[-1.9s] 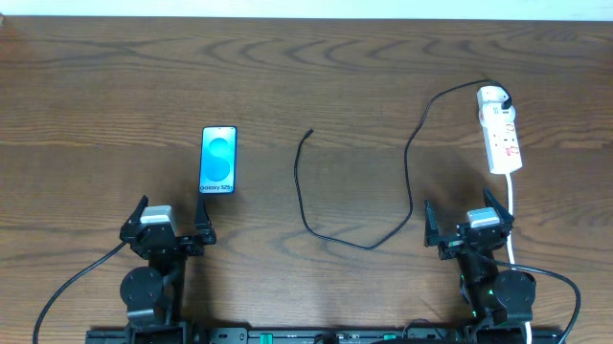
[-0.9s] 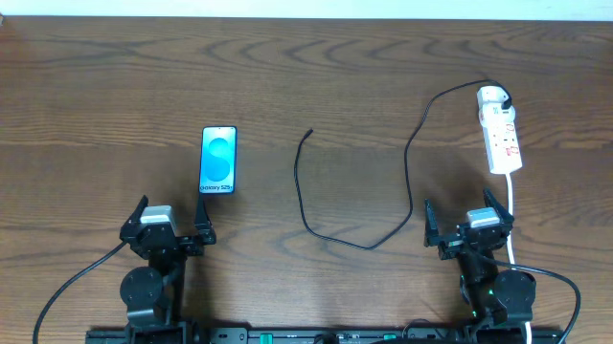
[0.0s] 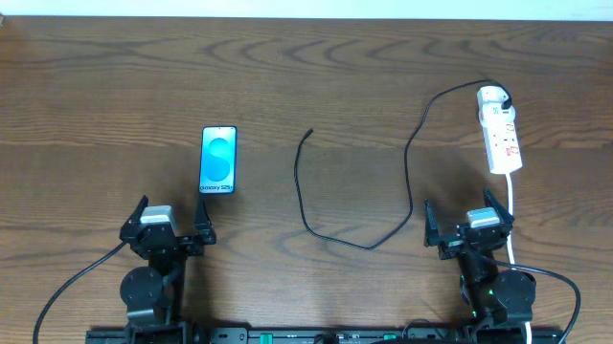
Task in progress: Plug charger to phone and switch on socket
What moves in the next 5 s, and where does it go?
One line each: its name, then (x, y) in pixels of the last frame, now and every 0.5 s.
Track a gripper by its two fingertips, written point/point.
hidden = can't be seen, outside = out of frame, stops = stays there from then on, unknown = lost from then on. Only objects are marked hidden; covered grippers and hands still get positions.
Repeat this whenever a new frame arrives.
robot's left gripper: (149, 199)/(200, 196) (149, 199)/(200, 196) (154, 200)/(203, 197) (158, 182)/(208, 182) (164, 158)/(212, 157) (165, 137)/(212, 132) (168, 133)/(214, 129) (189, 143)/(232, 143) (200, 155)/(241, 155) (197, 152)/(237, 153) (198, 157)/(239, 157)

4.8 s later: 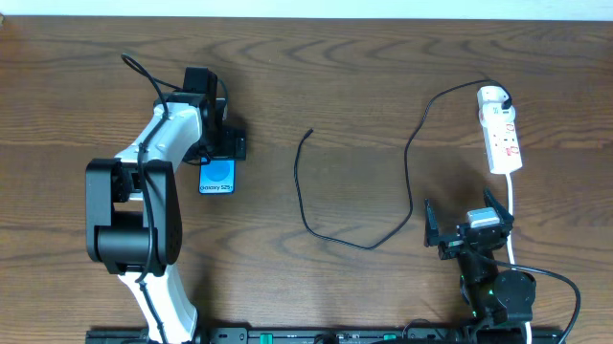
robot's left gripper: (198, 155)/(239, 155) (199, 162)/(240, 161) (199, 159)/(239, 159) (203, 161)/(236, 159) (205, 171)/(237, 168) (206, 175)/(238, 168) (204, 163)/(236, 155) (203, 168)/(240, 160) (202, 175)/(239, 167) (207, 174)/(244, 166) (208, 172)/(244, 164)

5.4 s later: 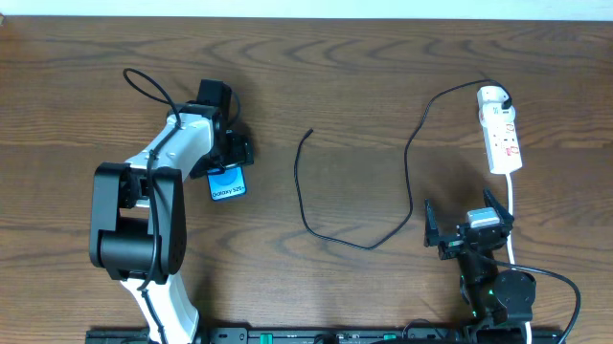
blue-screen smartphone: (223, 165) (225, 164) (225, 167) (226, 167) (226, 165) (236, 164) (237, 158) (243, 149) (247, 145) stops
robot's left gripper: (208, 170)/(244, 162) (209, 167)/(243, 159) (211, 169)/(241, 162) (210, 164)/(241, 155) (211, 166)/(242, 157) (229, 169)/(257, 156) (233, 166)/(252, 141) (247, 164)/(255, 132) (255, 162)/(259, 128) stops

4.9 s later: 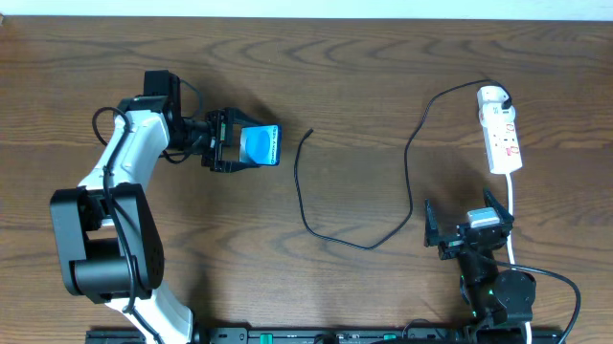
robot's left gripper: (257, 161)/(260, 127) (256, 159)/(257, 125) (256, 159)/(257, 125) (256, 154)/(257, 120) (255, 154)/(256, 120) (252, 155)/(254, 121) (249, 152)/(250, 118) (245, 153)/(247, 120) (246, 156)/(250, 124) (250, 158)/(255, 125) (255, 158)/(260, 126)
robot's right gripper: (428, 201)/(481, 189) (428, 201)/(481, 189) (428, 201)/(481, 189) (426, 198)/(479, 185) (414, 185)/(465, 163) (397, 155)/(442, 124) (384, 128)/(420, 96) (348, 114)/(375, 91) (302, 145)/(325, 124) (297, 133)/(324, 128) (276, 136)/(296, 138)

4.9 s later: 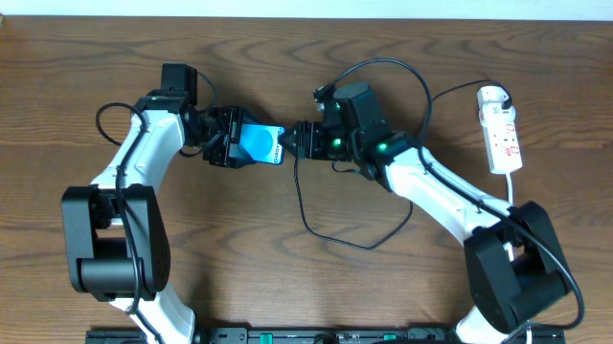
blue-screen smartphone: (251, 142) (255, 143) (258, 144) (262, 145) (262, 145) (264, 139) (276, 108) (289, 78) (285, 71) (278, 71) (271, 71)
robot's left gripper: (253, 157)/(258, 125) (261, 160)/(268, 128) (261, 160)/(268, 128) (263, 160)/(269, 128) (264, 160)/(270, 127) (265, 154)/(270, 128) (273, 118)/(282, 94) (265, 85)/(269, 63) (265, 73)/(266, 53) (263, 69)/(263, 55) (262, 62)/(262, 60)
robot's right gripper: (280, 140)/(300, 142) (273, 141)/(289, 142) (271, 145)/(286, 146) (267, 145)/(280, 146) (271, 145)/(274, 145) (274, 142)/(274, 142) (301, 102)/(301, 102) (296, 71)/(296, 71) (277, 77)/(277, 77) (276, 76)/(276, 76) (275, 72)/(275, 72)

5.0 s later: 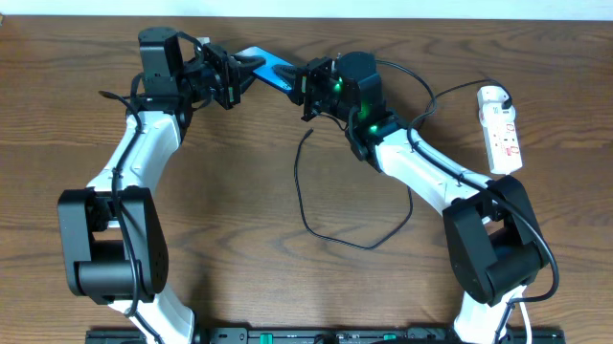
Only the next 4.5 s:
blue-screen smartphone: (271, 71) (266, 70) (248, 74) (203, 81) (193, 82) (193, 83) (196, 83) (202, 83) (208, 85) (212, 89)
robot's left gripper: (262, 62)/(262, 60) (261, 61)/(261, 60) (239, 69)/(239, 67) (190, 72)/(190, 71) (184, 73)/(184, 72) (185, 74)/(185, 72) (186, 74)/(186, 73) (199, 73)/(199, 72) (202, 74)/(202, 73) (206, 76)/(206, 75)
robot's right gripper: (275, 72)/(275, 72) (268, 70)/(268, 82) (315, 67)/(322, 86) (306, 113)/(323, 121) (300, 126)/(311, 131) (304, 132)/(312, 136) (300, 138)/(305, 141) (297, 136)/(297, 136) (290, 127)/(290, 127) (268, 141)/(268, 141)

